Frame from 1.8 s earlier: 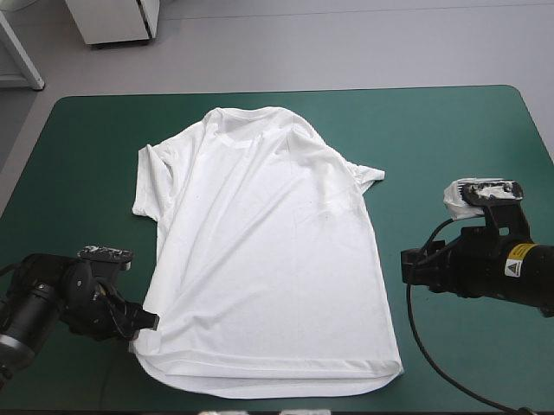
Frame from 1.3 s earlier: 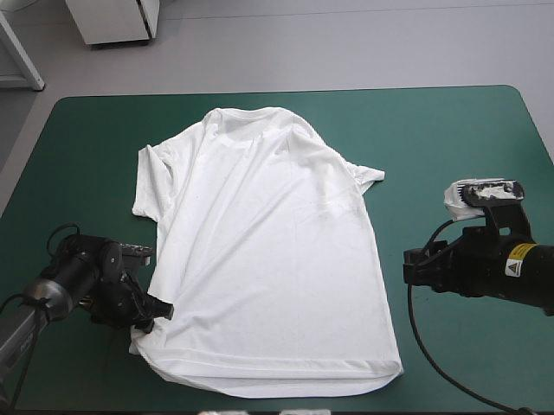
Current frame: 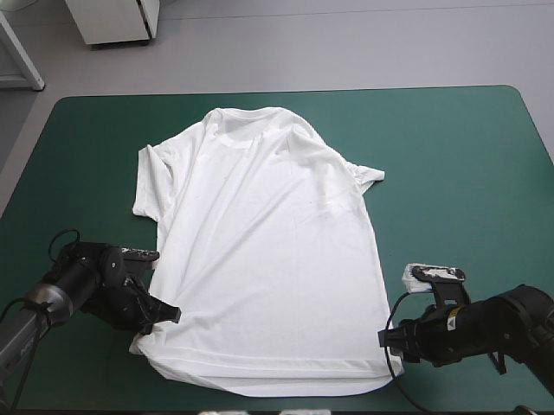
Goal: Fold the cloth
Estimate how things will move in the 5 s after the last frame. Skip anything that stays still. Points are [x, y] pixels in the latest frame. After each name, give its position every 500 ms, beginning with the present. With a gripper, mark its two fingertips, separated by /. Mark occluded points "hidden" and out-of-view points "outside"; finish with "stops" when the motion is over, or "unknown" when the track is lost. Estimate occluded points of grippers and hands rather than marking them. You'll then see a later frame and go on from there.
white t-shirt: [265, 259] [265, 259] [265, 259] [266, 253] [278, 212] [291, 171] [294, 138] [261, 137] [229, 137] [280, 98] [302, 45]
left gripper: [148, 332]/[143, 335] [148, 332]/[143, 335] [148, 330]/[143, 333] [149, 303]/[144, 306] [137, 199]/[134, 206] [124, 96]/[124, 106] [110, 11]/[113, 23] [94, 6]/[95, 11] [78, 0]/[78, 0] outside outside
right gripper: [392, 330]/[396, 355] [374, 343]/[382, 370] [385, 367]/[388, 374] [383, 352]/[387, 359] [397, 241]/[400, 249] [410, 130]/[414, 140] [419, 37]/[422, 47] [407, 19]/[409, 24] [394, 0]/[396, 0] outside outside

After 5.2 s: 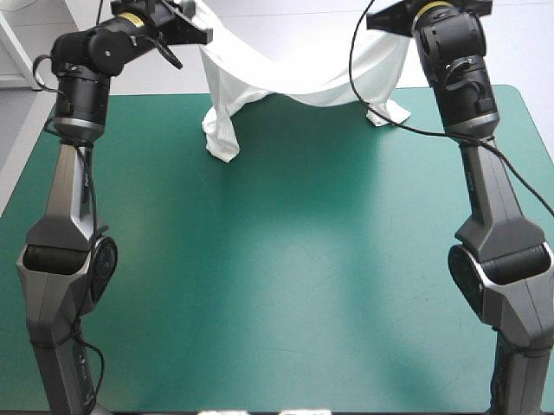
white t-shirt: [300, 80] [300, 132] [299, 183] [299, 215] [299, 244] [300, 246] stops
left gripper: [193, 7]/[193, 14] [192, 121]/[189, 126] [190, 229]/[185, 232] [179, 282]/[173, 285] [170, 331]/[158, 334] [172, 256]/[157, 276] [160, 199]/[142, 224] [161, 243]/[141, 260] [164, 306]/[144, 312] [166, 350]/[147, 350] [162, 350]/[152, 350]
right gripper: [394, 12]/[396, 20] [402, 135]/[405, 141] [411, 251]/[414, 256] [418, 299]/[422, 305] [419, 338]/[435, 346] [422, 258]/[437, 286] [440, 205]/[454, 238] [441, 195]/[455, 228] [438, 191]/[452, 224] [433, 206]/[449, 236] [423, 270]/[450, 285]

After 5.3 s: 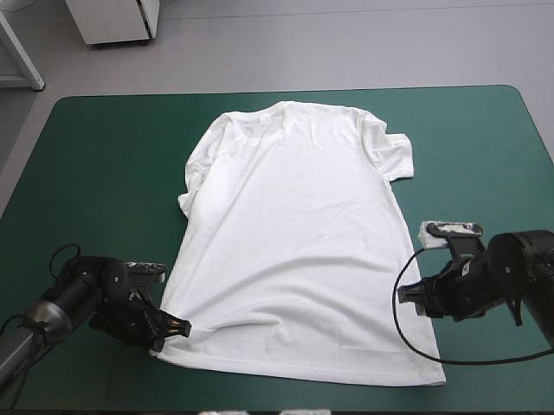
white t-shirt: [302, 249] [302, 249] [300, 227] [296, 193] [290, 160] [279, 130] [284, 166] [284, 112] [285, 53] [300, 109] [302, 147]
left gripper: [160, 349]/[154, 351] [160, 349]/[154, 351] [159, 297]/[154, 300] [158, 218]/[155, 223] [126, 132]/[124, 140] [30, 34]/[27, 45] [33, 4]/[31, 14] outside outside [219, 115]/[215, 119] [211, 184]/[206, 188]
right gripper: [417, 310]/[450, 316] [419, 356]/[452, 359] [429, 314]/[453, 318] [444, 226]/[455, 232] [454, 165]/[455, 174] outside outside outside outside [382, 76]/[385, 81] [392, 162]/[396, 166]

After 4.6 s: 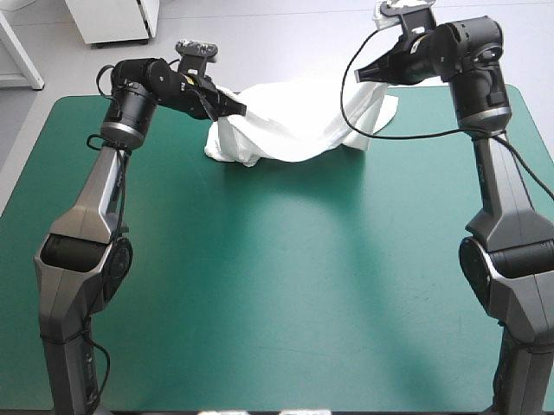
white t-shirt: [302, 119] [302, 152] [303, 184] [302, 207] [301, 225] stops
left gripper: [219, 115]/[215, 119] [210, 195]/[205, 199] [201, 275]/[195, 278] [198, 299]/[186, 302] [197, 293]/[176, 296] [198, 262]/[176, 263] [201, 228]/[178, 226] [209, 206]/[189, 202] [214, 213]/[204, 212] [216, 215]/[212, 216] [216, 215]/[212, 216]
right gripper: [382, 76]/[385, 81] [394, 176]/[397, 180] [405, 275]/[410, 279] [405, 302]/[418, 307] [399, 291]/[424, 298] [410, 253]/[430, 269] [423, 212]/[436, 238] [427, 193]/[437, 222] [424, 193]/[436, 220] [409, 183]/[428, 199] [388, 171]/[416, 171]

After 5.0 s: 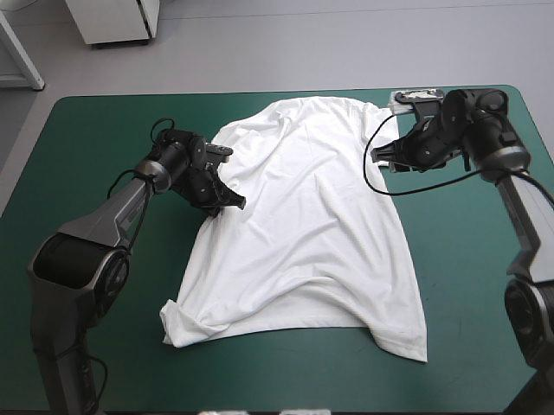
white t-shirt: [301, 227] [301, 227] [301, 227] [301, 227] [309, 195] [303, 121] [301, 106] [300, 92] [305, 127] [313, 176] [318, 216]
left gripper: [216, 215]/[212, 216] [216, 215]/[212, 216] [216, 215]/[212, 216] [218, 211]/[213, 212] [195, 128]/[190, 130] [145, 58]/[143, 68] [169, 47]/[167, 56] [193, 37]/[190, 45] [200, 103]/[196, 109] [202, 192]/[197, 195] [203, 257]/[197, 258]
right gripper: [389, 169]/[417, 169] [380, 186]/[402, 186] [377, 197]/[395, 198] [381, 201]/[386, 202] [432, 129]/[437, 133] [468, 39]/[470, 48] [446, 40]/[449, 48] [424, 41]/[427, 48] [421, 115]/[425, 120] [423, 209]/[427, 213] [423, 278]/[430, 279]

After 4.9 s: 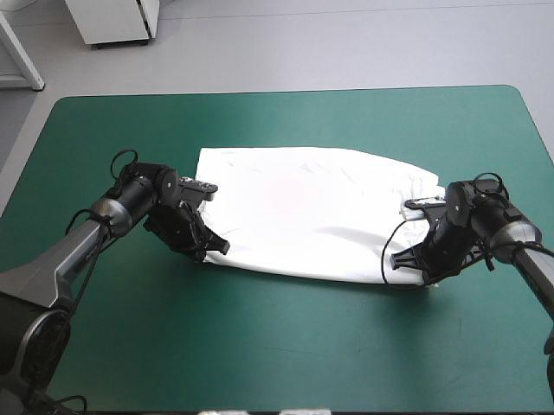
white t-shirt: [319, 214] [318, 221] [318, 228] stops
left gripper: [203, 260]/[198, 262] [203, 245]/[192, 246] [203, 229]/[185, 230] [200, 207]/[180, 215] [194, 182]/[177, 200] [189, 160]/[174, 187] [189, 160]/[174, 187] [184, 158]/[170, 186] stops
right gripper: [424, 283]/[429, 284] [420, 260]/[432, 262] [416, 238]/[435, 240] [424, 224]/[446, 227] [437, 214]/[462, 218] [448, 207]/[475, 212] [437, 216]/[459, 219] [434, 223]/[447, 225] [427, 221]/[433, 222] [412, 214]/[420, 215] [396, 210]/[410, 210]

